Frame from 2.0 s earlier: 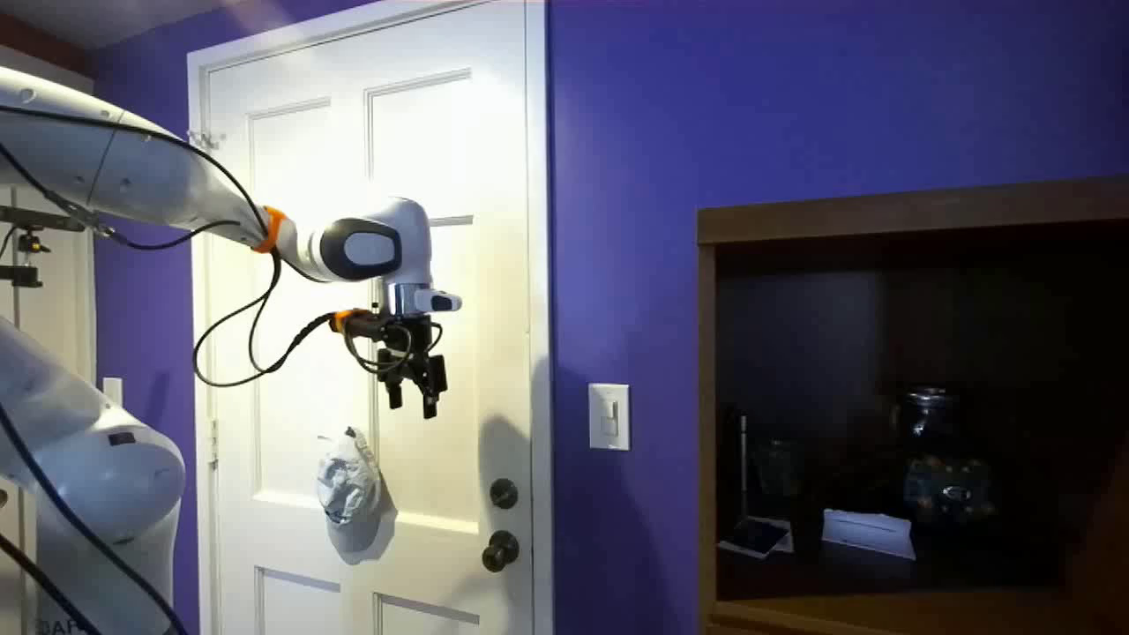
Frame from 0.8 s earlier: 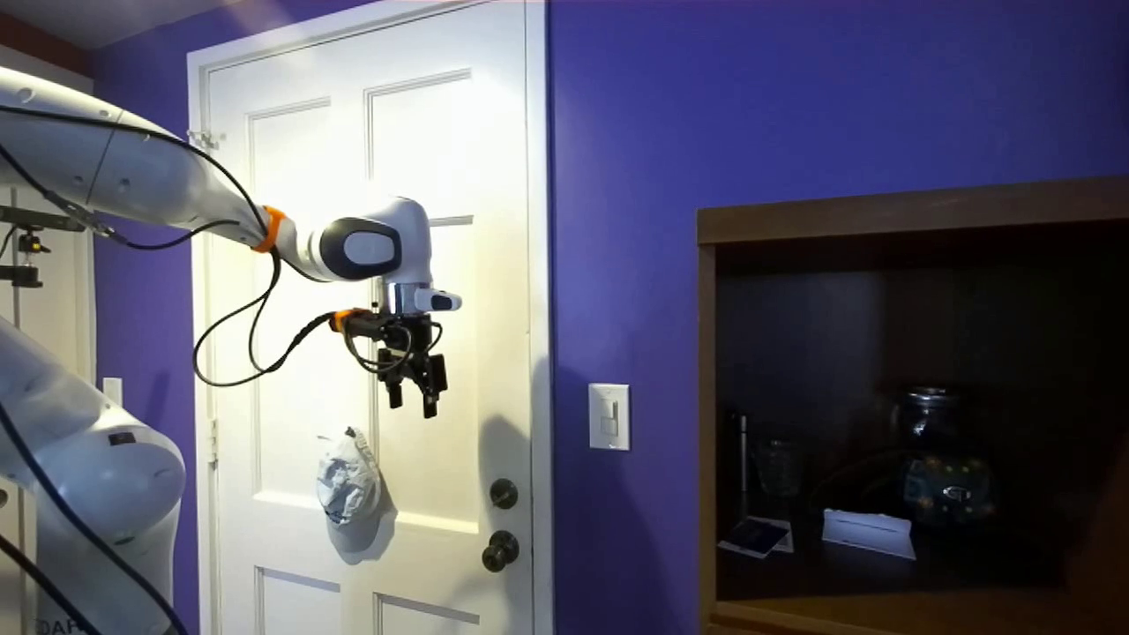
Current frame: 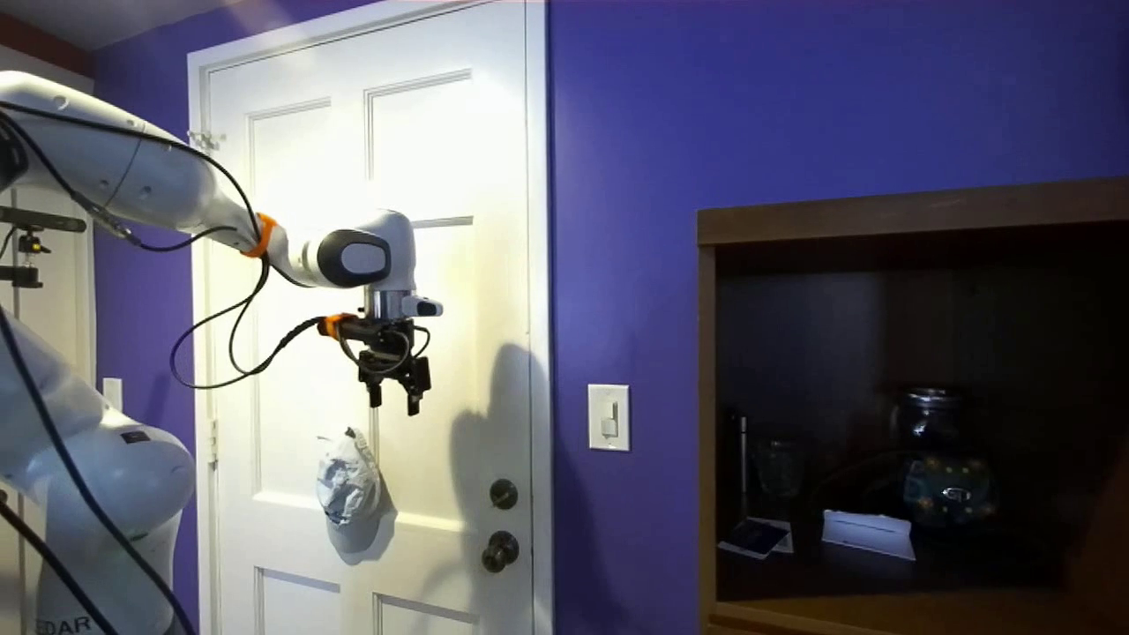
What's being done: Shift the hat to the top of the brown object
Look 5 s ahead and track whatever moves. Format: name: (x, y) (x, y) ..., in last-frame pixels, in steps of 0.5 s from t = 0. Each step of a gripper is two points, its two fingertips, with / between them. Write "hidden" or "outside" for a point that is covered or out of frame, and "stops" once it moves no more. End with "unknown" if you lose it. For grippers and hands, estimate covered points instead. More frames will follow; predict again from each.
gripper: (414, 413)/(380, 406) (385, 428)/(351, 417) (385, 430)/(352, 418) (384, 430)/(351, 418) (363, 449)/(330, 436) (367, 456)/(332, 444) (356, 456)/(338, 450) (347, 446)/(347, 446) (348, 439)/(347, 438) (351, 432)/(350, 431) (352, 419)/(351, 419)

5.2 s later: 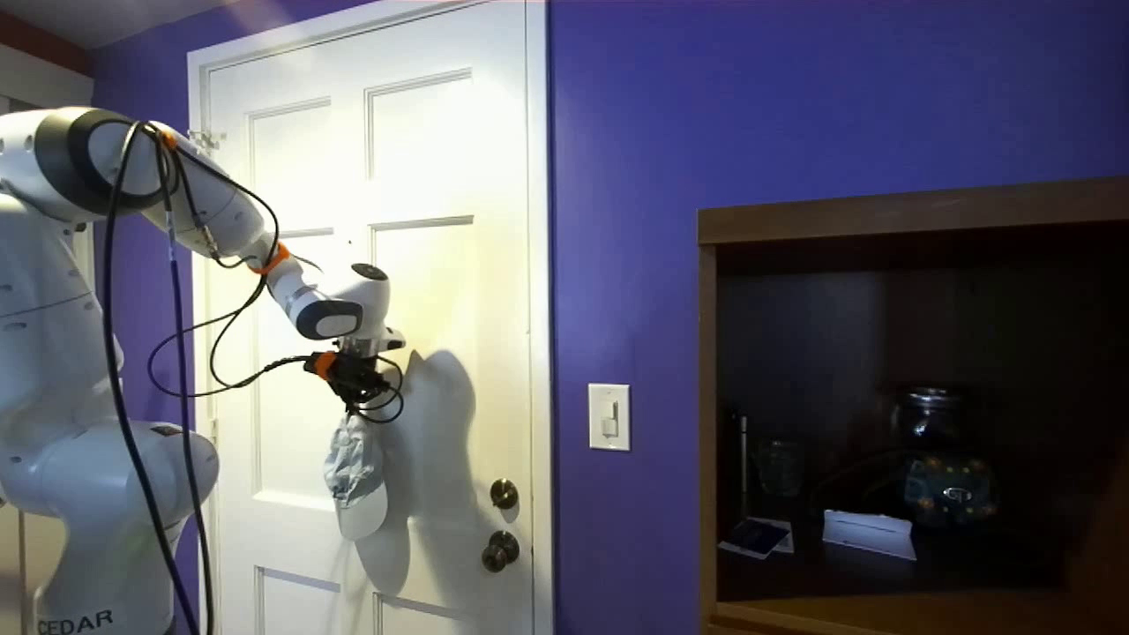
light blue baseball cap: (356, 474) (365, 458) (362, 459) (356, 468) (356, 476) (348, 482) (340, 487) (342, 490) (361, 486) (395, 452) (415, 427)
gripper: (350, 410)/(350, 410) (355, 397)/(354, 397) (355, 399)/(354, 399) (353, 407)/(352, 407) (358, 416)/(357, 416) (355, 406)/(354, 406) (339, 419)/(338, 419) (340, 427)/(339, 427) (363, 416)/(362, 416) (391, 379)/(390, 379) (392, 377)/(391, 377)

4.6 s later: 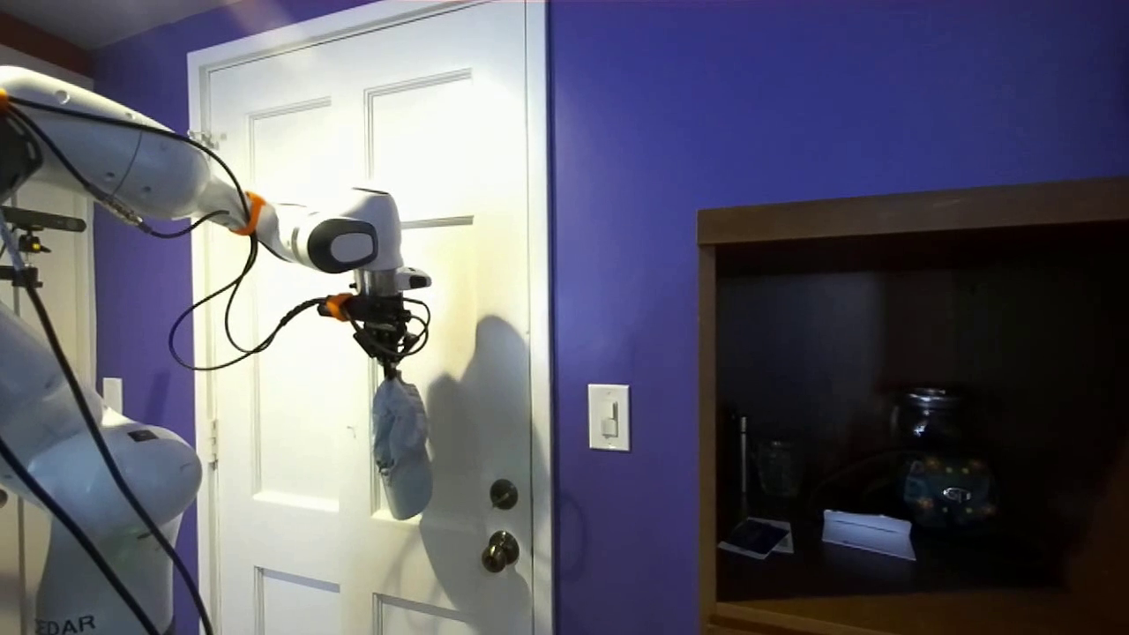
light blue baseball cap: (400, 444) (418, 422) (451, 387) (508, 332) (572, 305) (598, 293) (621, 265) (669, 214) (715, 174) (750, 159) (769, 160)
gripper: (392, 377)/(391, 376) (395, 374)/(394, 374) (448, 318)/(447, 317) (504, 260)/(503, 260) (568, 214)/(567, 214) (593, 205)/(592, 206) (609, 180)/(608, 181) (668, 118)/(668, 118) (751, 79)/(750, 79) (836, 81)/(835, 80) (854, 94)/(854, 93)

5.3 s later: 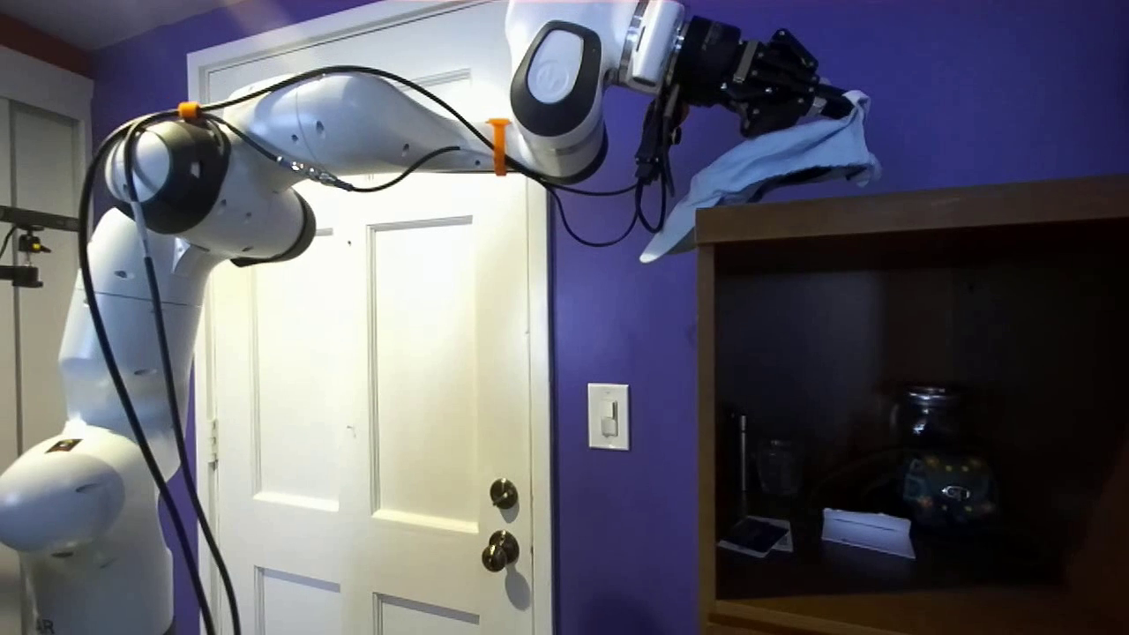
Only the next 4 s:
light blue baseball cap: (769, 168) (805, 169) (841, 170) (864, 171) stops
gripper: (848, 106)/(848, 104) (878, 128)/(879, 126) (924, 96)/(924, 94) (926, 111)/(933, 87) (875, 80)/(895, 24) (746, 109)/(778, 69) (634, 155)/(671, 137) (570, 212)/(603, 207) (556, 254)/(577, 256)

